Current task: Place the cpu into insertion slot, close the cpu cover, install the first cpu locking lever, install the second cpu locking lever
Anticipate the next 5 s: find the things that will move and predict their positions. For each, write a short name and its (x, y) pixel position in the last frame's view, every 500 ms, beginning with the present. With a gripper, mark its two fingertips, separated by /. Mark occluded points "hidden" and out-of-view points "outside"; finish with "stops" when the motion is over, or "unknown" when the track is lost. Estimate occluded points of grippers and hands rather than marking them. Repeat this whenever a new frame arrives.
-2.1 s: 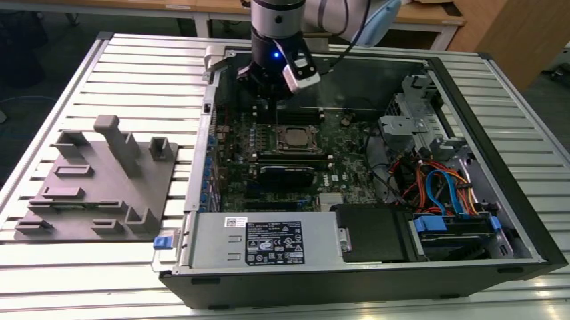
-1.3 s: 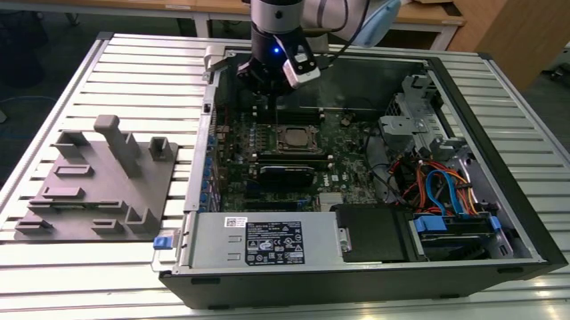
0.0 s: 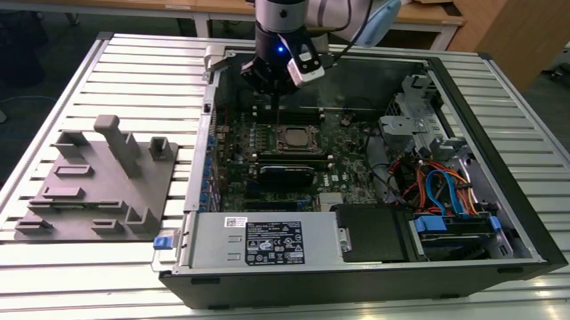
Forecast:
metal cpu locking lever: (278, 113) (286, 115) (293, 117) stops
gripper: (275, 113)/(275, 112) (279, 113)/(279, 113) (283, 113)/(283, 113) (283, 114)/(283, 114) (284, 114)/(284, 114) (284, 115)/(284, 115) (285, 116)/(285, 116) (287, 117)/(287, 117) (289, 118)/(289, 118) stops

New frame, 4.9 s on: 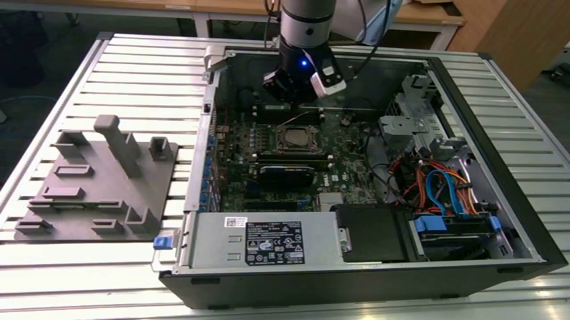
gripper: (292, 119)/(291, 119) (292, 119)/(292, 119) (293, 120)/(293, 120) (294, 120)/(294, 120) (295, 120)/(295, 120) (297, 120)/(297, 120) (299, 121)/(298, 121) (300, 122)/(300, 122) (301, 124)/(301, 124) stops

